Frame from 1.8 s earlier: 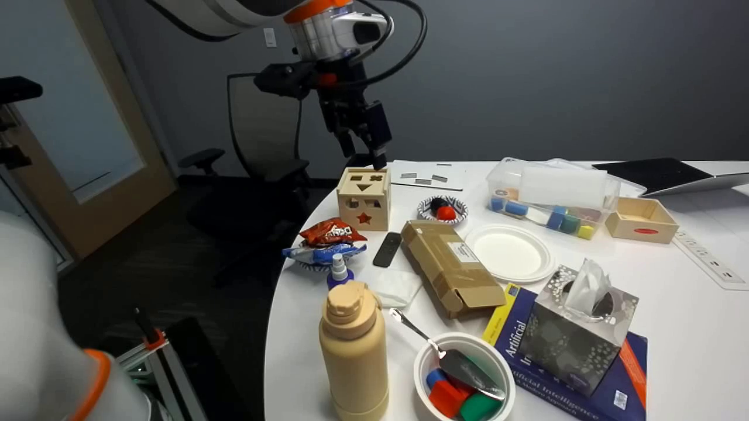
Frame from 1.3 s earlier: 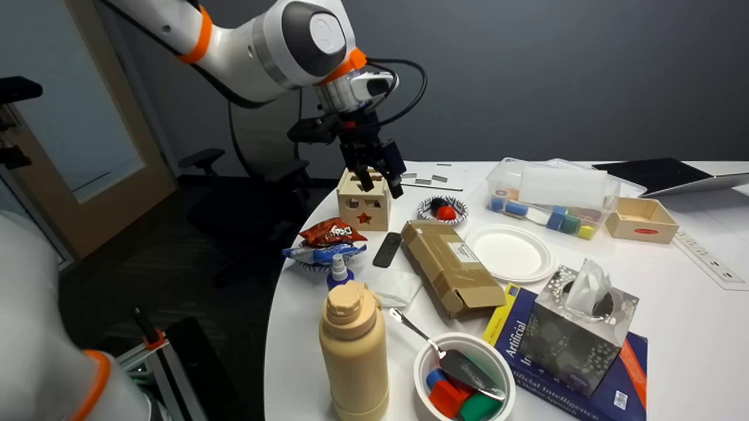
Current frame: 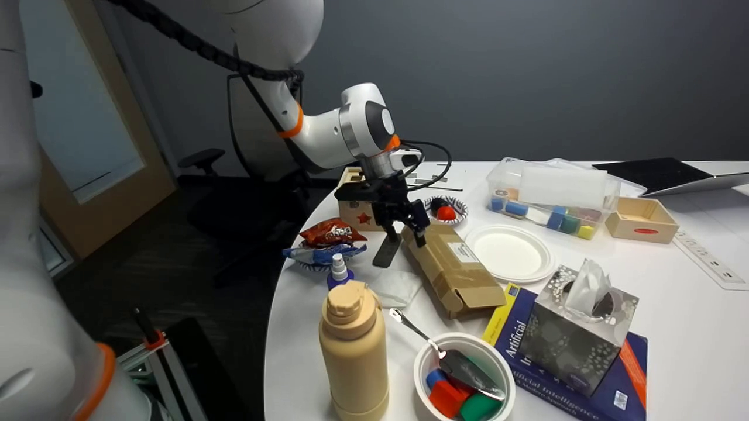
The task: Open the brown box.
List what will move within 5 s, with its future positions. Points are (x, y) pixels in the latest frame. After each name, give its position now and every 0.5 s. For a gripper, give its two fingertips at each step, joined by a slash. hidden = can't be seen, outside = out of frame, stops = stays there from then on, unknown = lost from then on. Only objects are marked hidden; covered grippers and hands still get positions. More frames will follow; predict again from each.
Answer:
gripper: (422, 245)/(396, 242) (432, 254)/(406, 251) (439, 260)/(412, 257) (439, 260)/(409, 260) (441, 257)/(410, 259) (442, 256)/(410, 259) (439, 248)/(406, 253) (437, 246)/(404, 251) (439, 244)/(408, 254) (438, 252)/(408, 266) (439, 254)/(417, 266)

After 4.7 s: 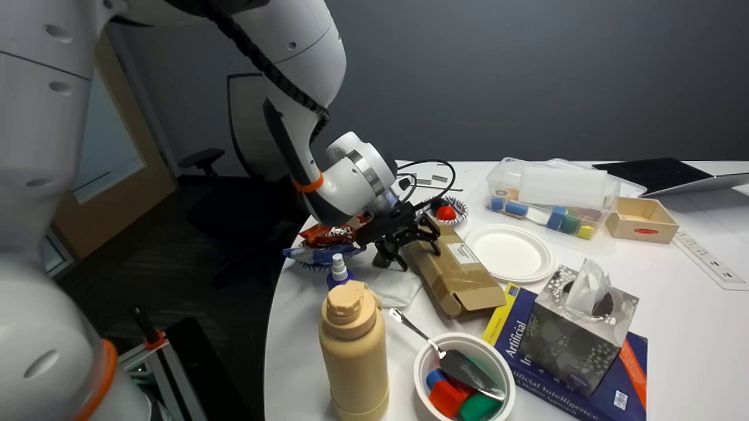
gripper: (438, 253)/(407, 268) (439, 254)/(419, 265) (438, 255)/(423, 263) (435, 253)/(422, 261) (433, 248)/(420, 255) (435, 245)/(420, 254) (444, 241)/(426, 251) (453, 230)/(422, 247) (460, 230)/(429, 247) (440, 238)/(411, 255) (441, 243)/(414, 260)

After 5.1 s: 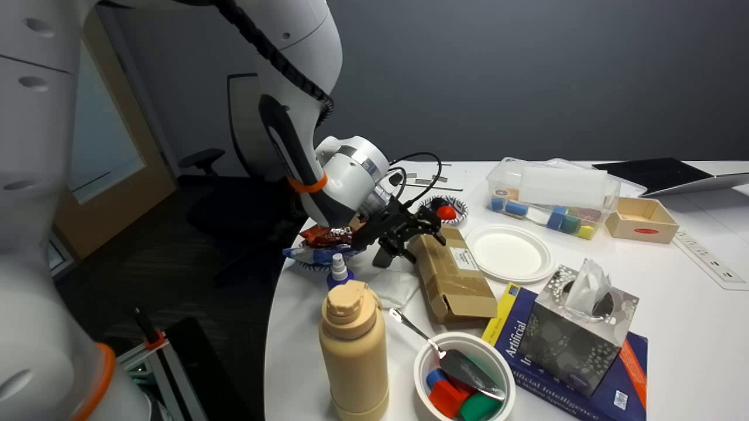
brown cardboard box: (453, 274) (455, 274) (456, 273) (457, 271) (458, 270) (462, 268) (470, 267) (476, 267) (481, 268) stops
gripper: (443, 243)/(416, 260) (449, 242)/(423, 259) (452, 238)/(426, 256) (458, 230)/(433, 248) (472, 222)/(448, 241) (488, 215)/(465, 234) (505, 210)/(482, 228) (514, 216)/(491, 233) (517, 226)/(494, 242) (516, 236)/(492, 251) (517, 236)/(493, 252)

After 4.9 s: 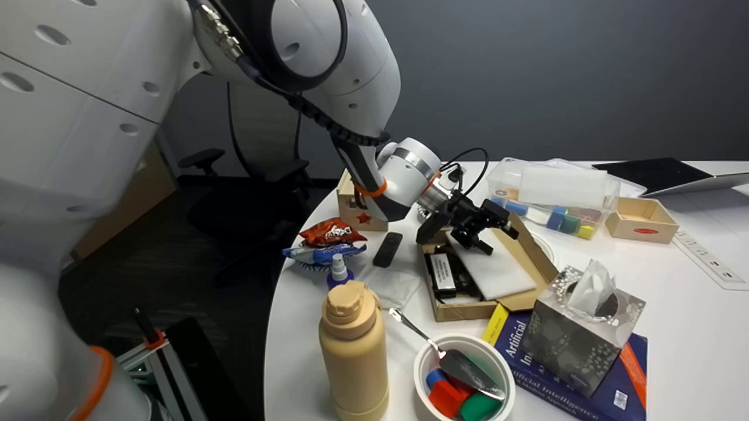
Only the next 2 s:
white foam pad: (490, 261) (490, 261) (490, 261) (483, 263) (470, 265)
gripper: (517, 236)/(493, 252) (517, 237)/(493, 253) (518, 238)/(493, 253) (515, 242)/(489, 255) (500, 247)/(472, 257)

